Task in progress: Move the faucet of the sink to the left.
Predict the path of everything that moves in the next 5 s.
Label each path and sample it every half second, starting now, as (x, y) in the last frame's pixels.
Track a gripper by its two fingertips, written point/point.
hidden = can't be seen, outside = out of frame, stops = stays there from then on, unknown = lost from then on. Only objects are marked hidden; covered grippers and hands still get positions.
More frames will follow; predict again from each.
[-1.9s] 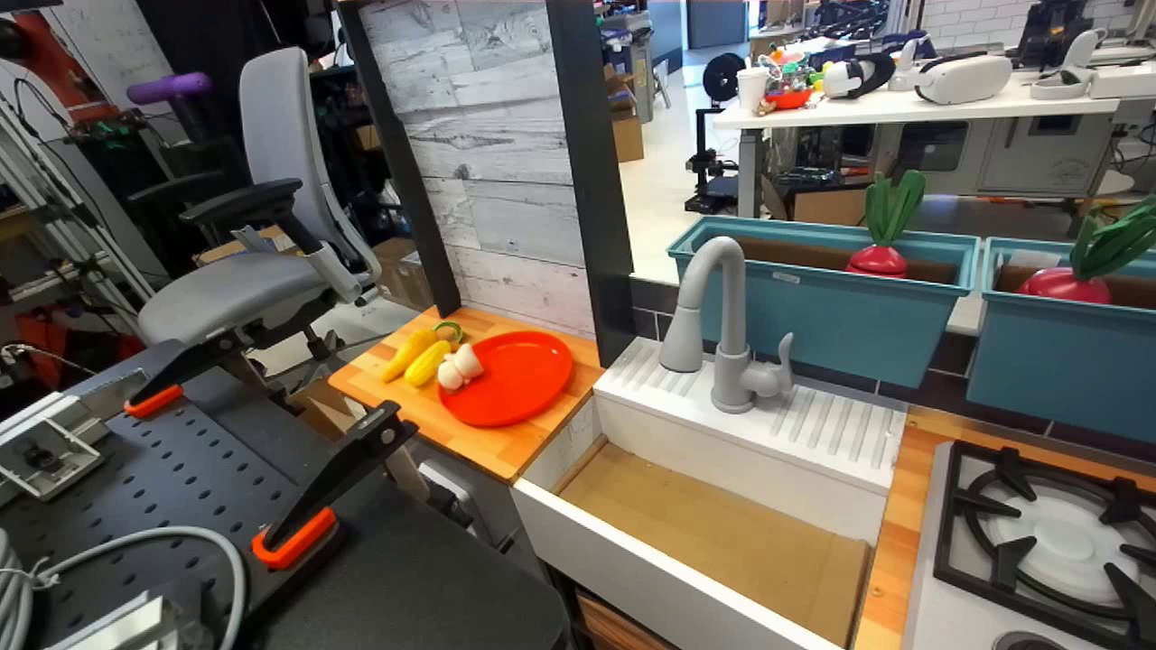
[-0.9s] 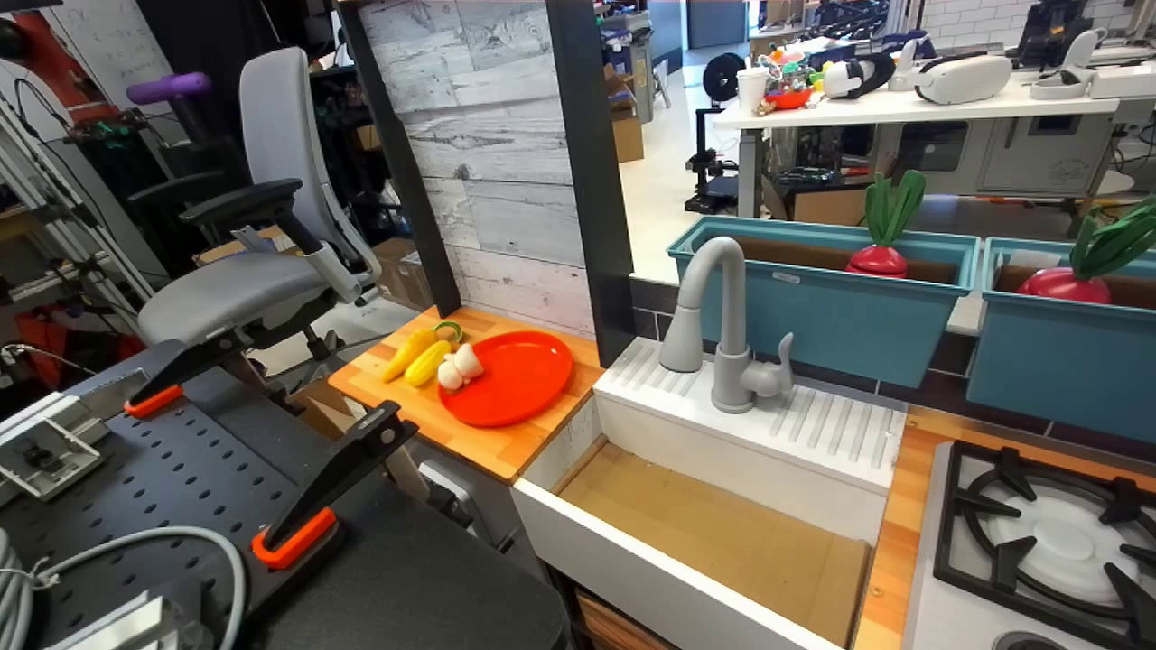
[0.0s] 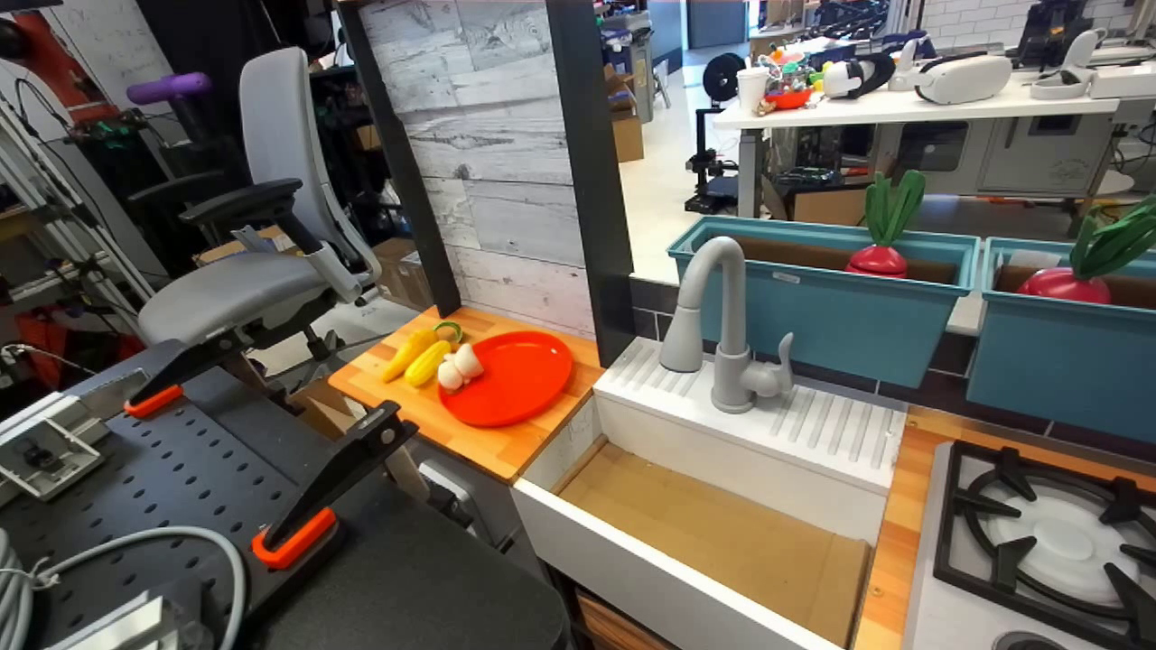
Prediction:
gripper: outside outside outside outside outside outside outside (636, 51)/(561, 62) (677, 201)/(604, 185) (717, 269)/(641, 242) (728, 310)/(654, 280)

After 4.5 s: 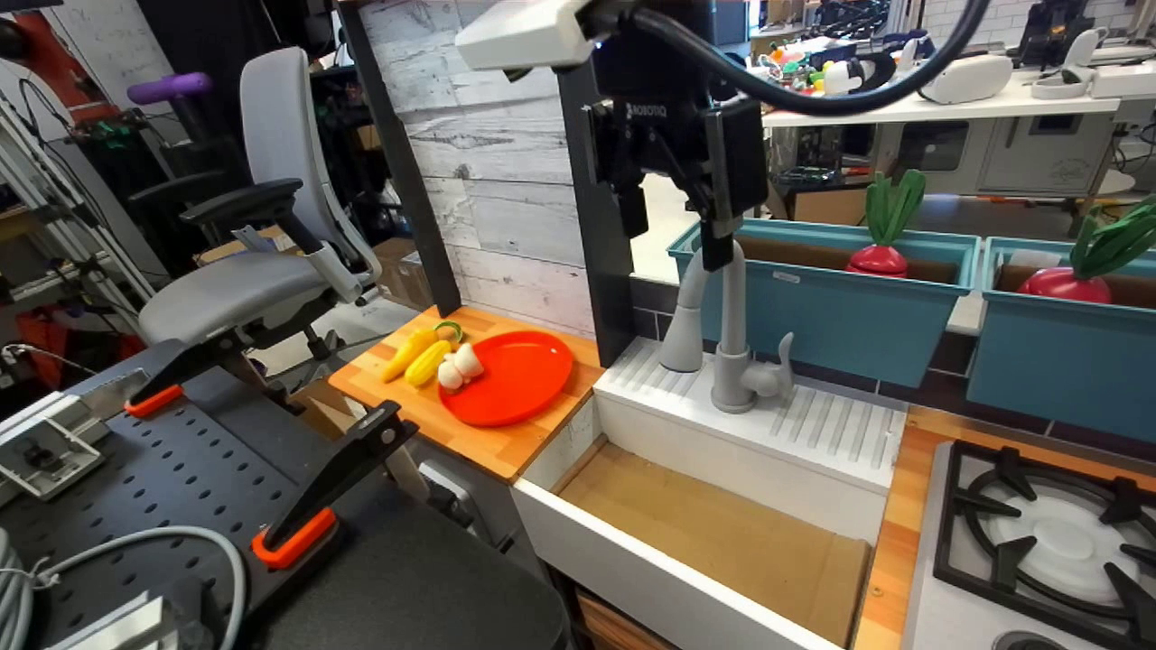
gripper: (715, 266)/(639, 239) (728, 308)/(653, 278) (721, 315)/(675, 297) (698, 308)/(679, 301) (679, 303)/(663, 294) (654, 279)/(643, 268) (652, 271)/(644, 258) (651, 264)/(632, 232) (653, 254)/(625, 208) (652, 236)/(623, 191) (644, 100)/(606, 65)

